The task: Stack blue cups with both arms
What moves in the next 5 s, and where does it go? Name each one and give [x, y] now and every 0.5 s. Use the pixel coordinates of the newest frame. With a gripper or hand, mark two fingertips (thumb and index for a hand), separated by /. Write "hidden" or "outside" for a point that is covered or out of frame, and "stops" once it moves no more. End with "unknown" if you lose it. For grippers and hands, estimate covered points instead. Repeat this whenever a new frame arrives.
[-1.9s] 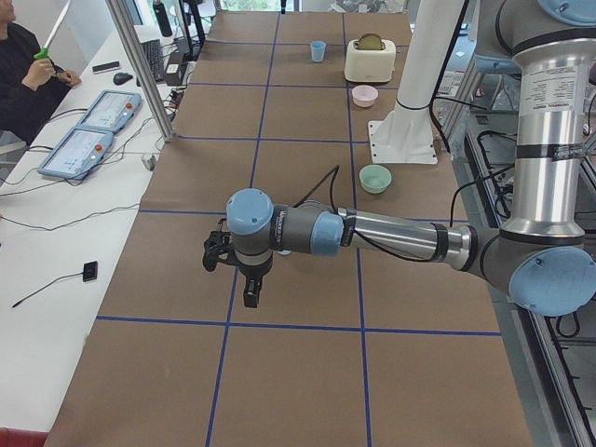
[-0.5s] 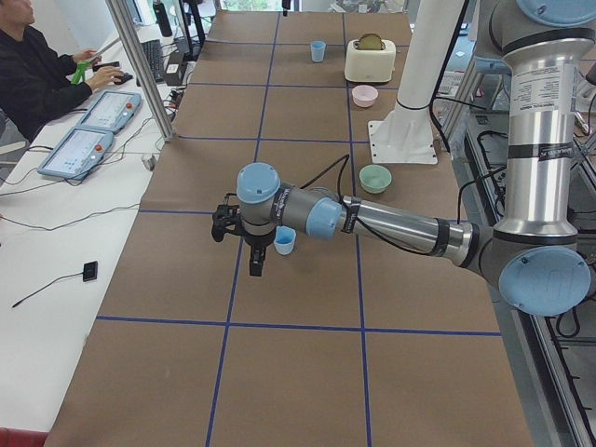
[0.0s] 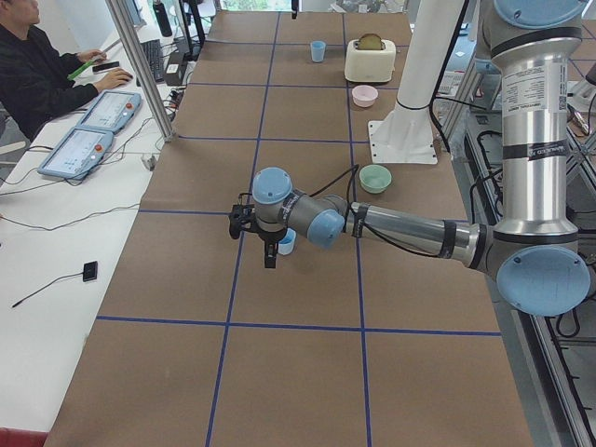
hand on the left: [96, 59]/[106, 55] [101, 53]/[111, 49] [107, 47]/[116, 43] [111, 43]/[121, 38] stops
robot's left gripper: [270, 264]/[273, 236] [278, 260]/[280, 233] [281, 255]/[282, 229] [275, 250]/[276, 225] [273, 251]/[275, 227] [279, 250]/[280, 227] [281, 248]/[282, 228] [282, 249]/[282, 229] [282, 250]/[283, 232] [284, 251]/[285, 234] [284, 247]/[284, 239]
robot's right gripper: [295, 20]/[296, 18] [304, 25]/[302, 20] [314, 33]/[311, 27] [316, 37]/[311, 31] [316, 41]/[310, 36] [317, 43]/[311, 38] [318, 45]/[312, 40] [318, 48]/[313, 43] stops

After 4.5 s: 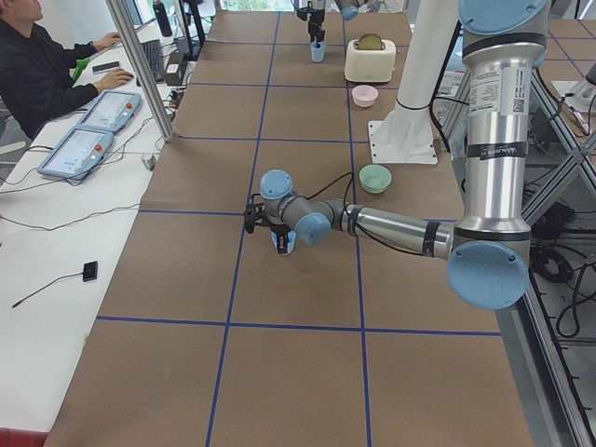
light blue cup: [284, 241] [284, 240] [283, 239] [283, 233] [278, 218] [267, 196] [263, 172] [267, 148] [273, 141] [278, 135] [284, 130]
light blue cup: [318, 51] [318, 51] [318, 51] [317, 51] [312, 48] [304, 42] [294, 39] [282, 37] [280, 42] [279, 49] [279, 55]
robot's left gripper: [284, 251]/[285, 234] [284, 247]/[284, 239] [284, 244]/[284, 241] [284, 241]/[284, 240] [282, 228]/[282, 228] [270, 204]/[270, 204] [266, 176]/[265, 175] [270, 152]/[270, 151] [273, 136]/[273, 135] [279, 132]/[279, 132] [287, 133]/[287, 133]
robot's right gripper: [319, 49]/[313, 45] [317, 50]/[314, 47] [316, 48]/[315, 47] [315, 47]/[315, 47] [313, 46]/[313, 45] [304, 39]/[304, 39] [292, 35]/[292, 34] [280, 32]/[280, 32] [275, 34]/[275, 34] [276, 45]/[276, 44] [279, 51]/[278, 51]

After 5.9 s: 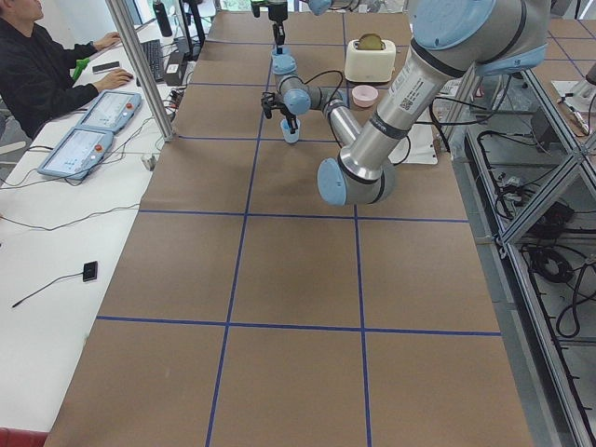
light blue cup: [280, 59] [282, 61] [283, 64] [286, 69] [289, 79] [291, 97] [292, 106] [293, 110] [293, 113] hidden hidden
robot's left gripper: [293, 134]/[293, 133] [294, 134]/[294, 133] [293, 136]/[291, 128] [290, 139]/[286, 123] [281, 148]/[280, 132] [272, 164]/[274, 146] stops
robot's right gripper: [280, 55]/[280, 55] [281, 58]/[281, 58] [283, 61]/[283, 61] [285, 69]/[285, 69] [287, 80]/[287, 79] [287, 95]/[287, 95] [290, 103]/[290, 103] [289, 105]/[289, 105] stops

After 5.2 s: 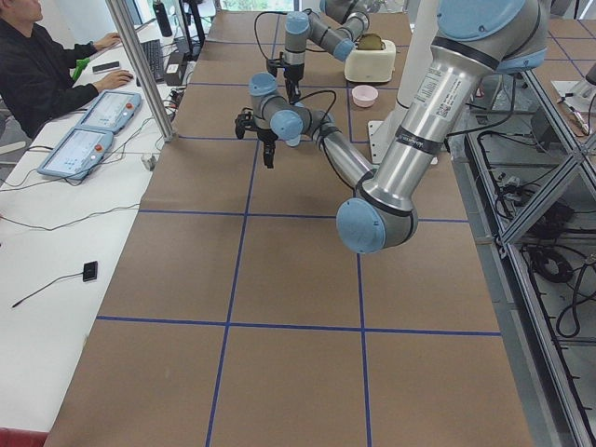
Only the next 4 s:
hand on the left: [114, 43]/[123, 38] [114, 43]/[123, 38] [114, 43]/[123, 38] [114, 43]/[123, 38] [114, 43]/[123, 38] [114, 43]/[123, 38] [114, 43]/[122, 38] [108, 43]/[117, 38] [100, 43]/[110, 37]
robot's left gripper: [271, 168]/[273, 150] [271, 168]/[273, 150] [266, 168]/[269, 150] [251, 176]/[256, 156] [229, 202]/[240, 181] [213, 253]/[229, 228] [212, 305]/[229, 275] [226, 327]/[240, 294] [239, 330]/[250, 295]
robot's right gripper: [292, 109]/[291, 109] [293, 112]/[290, 107] [286, 104]/[281, 93] [261, 73]/[259, 63] [250, 43]/[248, 33] [255, 25]/[254, 16] [269, 8]/outside [291, 1]/outside outside

